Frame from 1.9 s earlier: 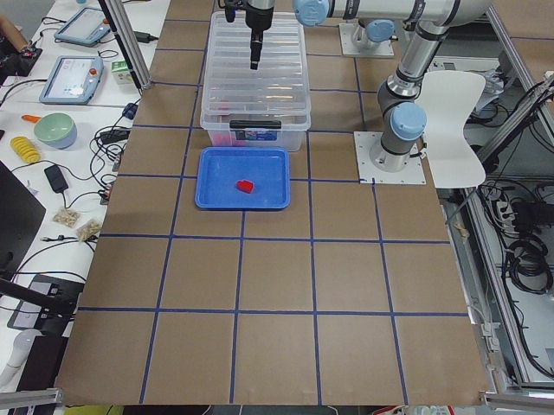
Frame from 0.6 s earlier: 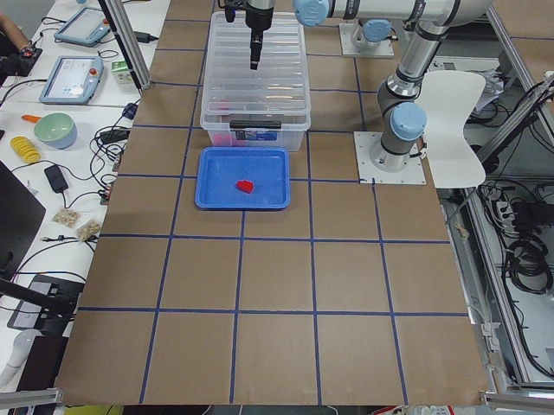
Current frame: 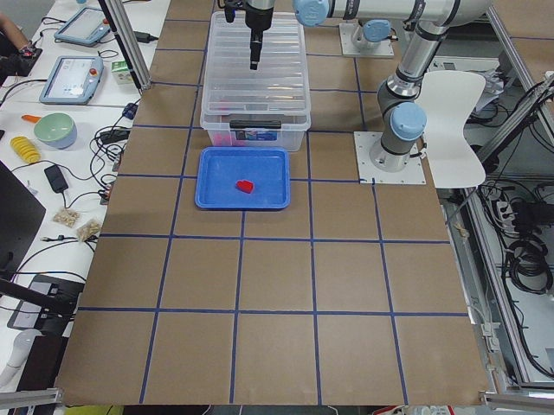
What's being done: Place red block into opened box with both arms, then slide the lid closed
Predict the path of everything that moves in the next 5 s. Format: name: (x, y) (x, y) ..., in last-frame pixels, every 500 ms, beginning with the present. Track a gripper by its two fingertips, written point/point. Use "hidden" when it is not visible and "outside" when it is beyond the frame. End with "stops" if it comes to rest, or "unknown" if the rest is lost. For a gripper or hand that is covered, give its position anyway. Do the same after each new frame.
clear ribbed plastic lid: (256, 61) (256, 61) (256, 61) (256, 61) (257, 57) (257, 50) (257, 45) (257, 40) (257, 37) stops
robot's right gripper: (260, 6)/outside (260, 12)/(263, 2) (259, 15)/(263, 5) (258, 18)/(262, 8) (256, 16)/(259, 6) (256, 9)/outside (256, 3)/outside outside outside outside outside

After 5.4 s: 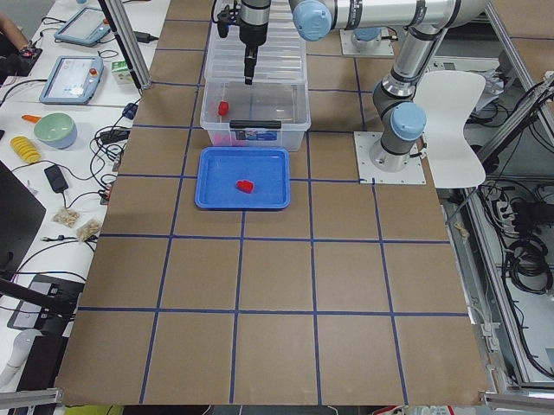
red block: (245, 186) (245, 186) (245, 186) (244, 186) (242, 186) (237, 168) (230, 135) (237, 114) (250, 105) (256, 111) hidden
robot's left gripper: (249, 83)/(252, 65) (253, 142)/(256, 121) (253, 182)/(258, 161) (246, 198)/(252, 178) (246, 195)/(250, 183) (240, 188)/(243, 181) (232, 155)/(235, 147) (243, 110)/(244, 104) (258, 109)/(258, 102) (264, 115)/(264, 109) (266, 121)/(267, 115)

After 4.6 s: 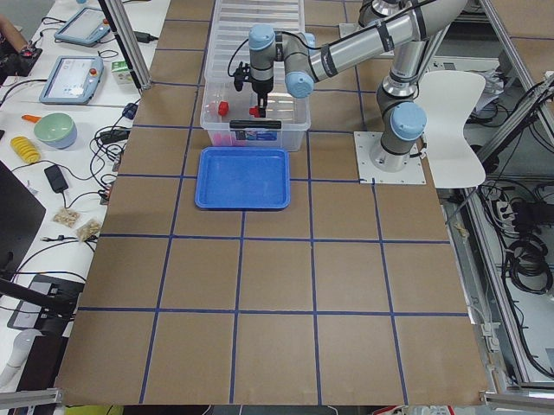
robot's left gripper: (264, 116)/(265, 110) (267, 122)/(267, 116) (268, 125)/(268, 119) (268, 127)/(269, 120) (261, 124)/(262, 115) (247, 97)/(250, 80) (252, 73)/(256, 55) stops

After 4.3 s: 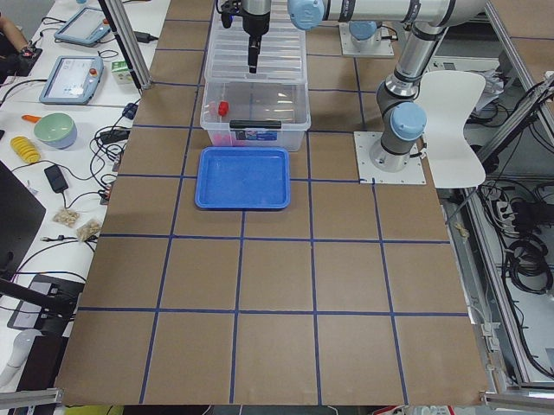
clear ribbed plastic lid: (257, 35) (257, 40) (257, 44) (257, 49) (257, 54) (257, 59) stops
robot's right gripper: outside outside outside (267, 7)/outside (265, 13)/(269, 3) (265, 16)/(268, 6) (260, 10)/outside outside outside outside outside

